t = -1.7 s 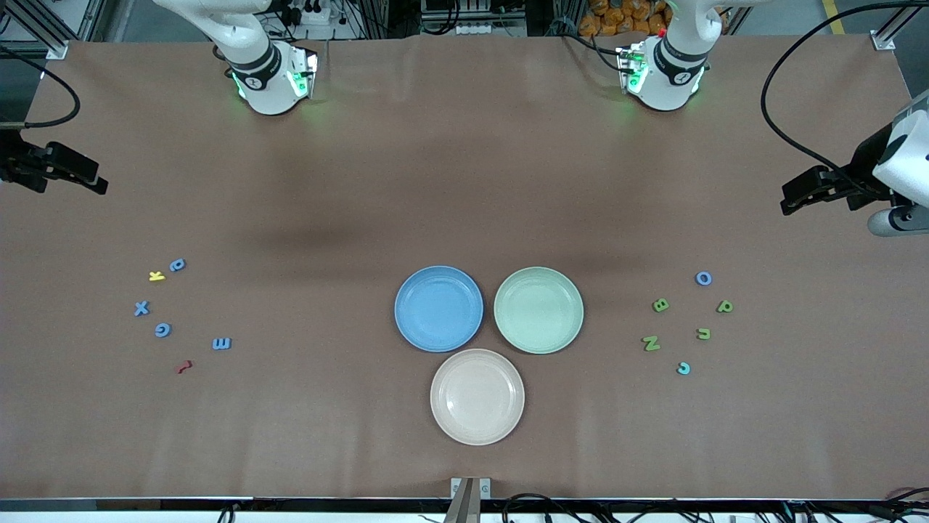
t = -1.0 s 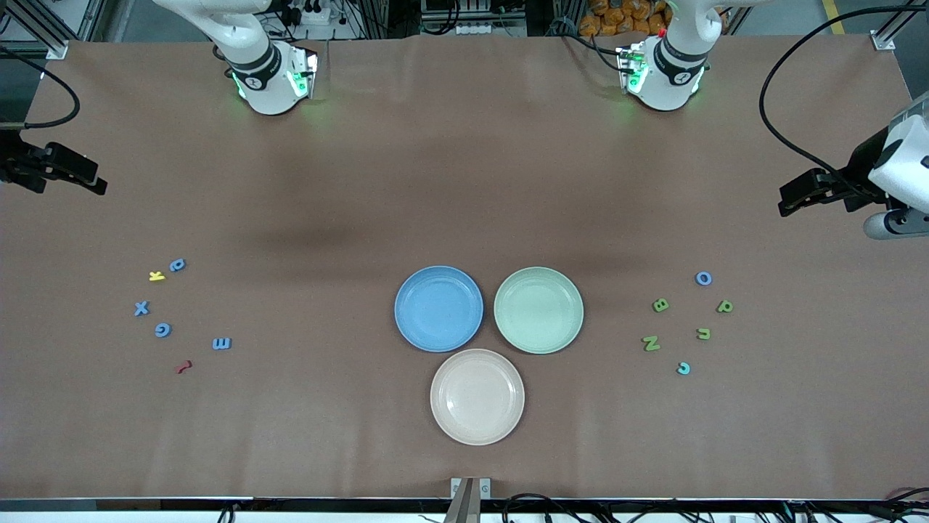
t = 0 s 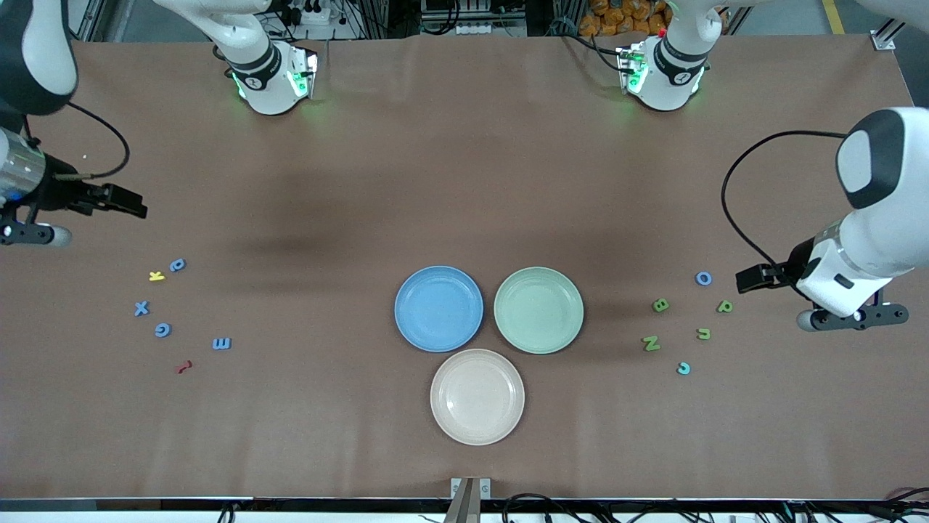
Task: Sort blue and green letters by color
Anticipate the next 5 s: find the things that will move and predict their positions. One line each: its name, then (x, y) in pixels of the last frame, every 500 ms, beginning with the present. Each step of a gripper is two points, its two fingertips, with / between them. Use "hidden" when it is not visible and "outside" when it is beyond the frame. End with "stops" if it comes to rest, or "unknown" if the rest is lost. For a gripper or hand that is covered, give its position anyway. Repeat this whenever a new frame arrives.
robot's left gripper: (741, 289)/(791, 284) (735, 303)/(782, 306) (734, 292)/(776, 308) (731, 298)/(769, 317) (726, 299)/(763, 319) (719, 299)/(754, 319) (721, 303)/(748, 318) (726, 308)/(736, 314) stops
robot's right gripper: (95, 211)/(144, 214) (107, 252)/(151, 251) (126, 260)/(165, 259) (157, 270)/(193, 261) (157, 269)/(191, 260) (151, 270)/(185, 260) (149, 274)/(184, 262) (151, 276)/(186, 262) (163, 270)/(197, 256) stops

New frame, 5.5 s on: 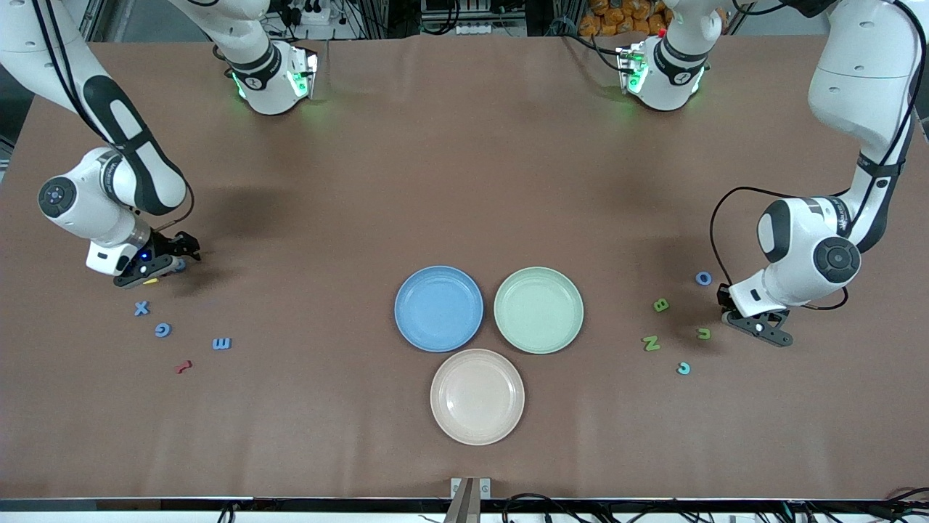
small blue letter g: (177, 264) (174, 266) (174, 266) (187, 277) (206, 288) (263, 293) (338, 287) (387, 293) (431, 301) stops
small green looped letter: (724, 307) (728, 309) (726, 324) (682, 329) (635, 330) (577, 312) (547, 310) stops
robot's left gripper: (725, 310)/(736, 315) (726, 311)/(737, 315) (723, 321)/(735, 325) (688, 331)/(700, 333) (626, 324)/(638, 324) (578, 310)/(589, 308) (549, 306)/(562, 303) (537, 309)/(574, 302) (557, 318)/(596, 312) (592, 327)/(632, 326) (627, 335)/(667, 334)
robot's right gripper: (164, 272)/(196, 257) (167, 269)/(181, 261) (167, 269)/(180, 262) (176, 274)/(189, 267) (199, 289)/(212, 282) (253, 294)/(267, 290) (338, 281)/(353, 281) (394, 282)/(409, 284) (421, 292)/(438, 295) (391, 288)/(428, 296) (313, 295)/(352, 297)

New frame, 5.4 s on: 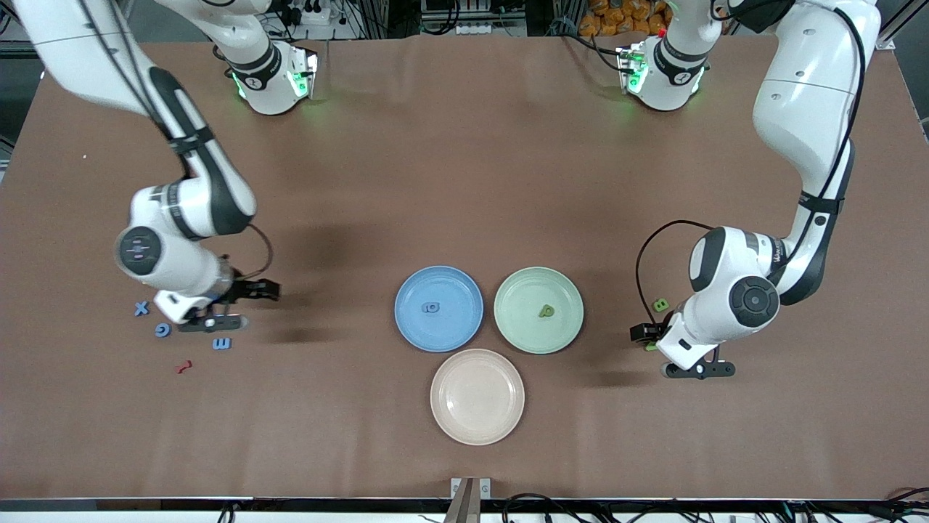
blue capital letter G: (163, 330) hidden (163, 330) (163, 330) (163, 330) (163, 330) (163, 330) (163, 330) (163, 330) (183, 325) (225, 315)
green letter Z: (650, 343) (650, 343) hidden hidden (650, 343) (647, 345) (644, 347) hidden hidden hidden (544, 321)
robot's left gripper: (638, 338)/(678, 337) (634, 344)/(672, 342) (631, 344)/(669, 343) (637, 345)/(660, 344) (641, 344)/(655, 344) (642, 348)/(656, 347) (641, 350)/(656, 349) (594, 338)/(609, 335) (550, 320)/(564, 315) (532, 316)/(564, 306) (558, 321)/(598, 317)
robot's right gripper: (236, 299)/(274, 297) (170, 311)/(208, 310) (158, 317)/(196, 316) (141, 324)/(179, 321) (140, 325)/(178, 322) (144, 326)/(182, 324) (144, 329)/(181, 326) (149, 331)/(185, 328) (158, 334)/(173, 333) (179, 329)/(193, 328) (213, 312)/(227, 314)

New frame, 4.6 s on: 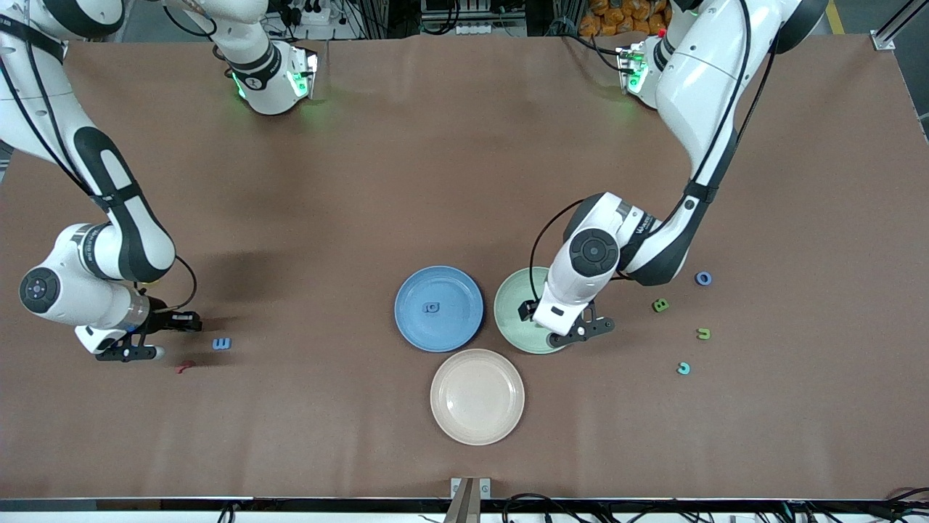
blue capital letter G: (189, 324) (233, 313) (306, 301) (362, 299) (407, 298) (415, 299) stops
robot's left gripper: (531, 317)/(567, 306) (569, 322)/(610, 321) (625, 322)/(664, 337) (654, 320)/(690, 339) (657, 315)/(692, 337) (662, 314)/(695, 339) (649, 304)/(680, 332) (645, 298)/(674, 327) (643, 292)/(671, 320) stops
robot's right gripper: (185, 327)/(198, 326) (227, 308)/(240, 310) (299, 292)/(312, 296) (355, 287)/(367, 294) (410, 288)/(421, 297) (401, 287)/(424, 308) (351, 290)/(382, 307) (257, 295)/(294, 302) (198, 296)/(237, 297) (143, 295)/(182, 290) (129, 304)/(167, 296)

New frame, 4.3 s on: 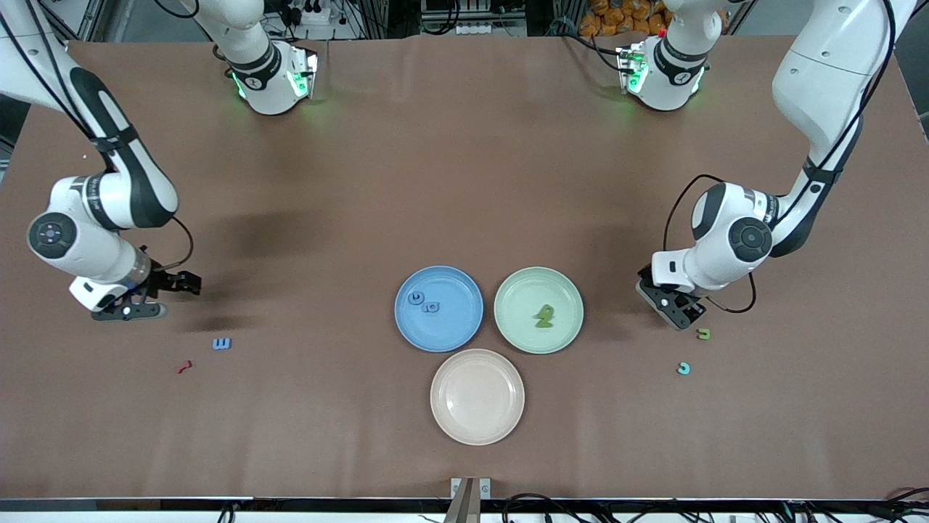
blue letter X: hidden hidden (141, 308) (141, 308) (141, 308) (141, 308) (141, 308) (152, 317) (193, 313) (247, 312) (303, 311)
robot's left gripper: (643, 289)/(671, 317) (641, 285)/(668, 313) (644, 285)/(671, 313) (648, 290)/(667, 310) (653, 297)/(663, 306) (654, 298)/(663, 305) (663, 303)/(673, 311) (630, 303)/(641, 309) (584, 300)/(596, 305) (549, 300)/(560, 305) (538, 303)/(566, 312)
robot's right gripper: (158, 294)/(197, 291) (131, 301)/(170, 293) (121, 311)/(158, 301) (118, 316)/(155, 306) (122, 316)/(158, 306) (133, 313)/(152, 308) (134, 313)/(148, 309) (149, 321)/(162, 317) (190, 312)/(202, 310) (227, 315)/(239, 316) (295, 306)/(306, 311)

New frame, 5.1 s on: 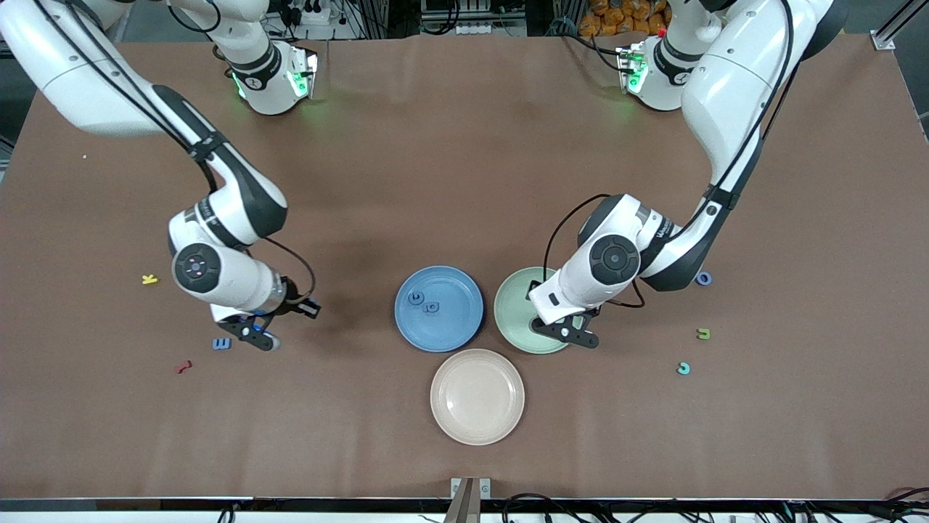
blue letter X: (309, 311) (352, 310) (394, 310) (435, 310) (446, 320) stops
robot's left gripper: (537, 303)/(567, 312) (557, 309)/(596, 317) (626, 328)/(667, 329) (685, 338)/(726, 337) (684, 343)/(723, 342) (689, 342)/(729, 342) (681, 338)/(719, 339) (686, 338)/(711, 339) (690, 339)/(710, 339) stops
robot's right gripper: (302, 304)/(313, 310) (347, 291)/(357, 299) (392, 283)/(402, 292) (425, 294)/(436, 307) (381, 297)/(408, 323) (255, 333)/(285, 355) (172, 340)/(209, 350) (180, 345)/(218, 348) (217, 346)/(254, 342) (191, 349)/(229, 345) (196, 348)/(233, 345)

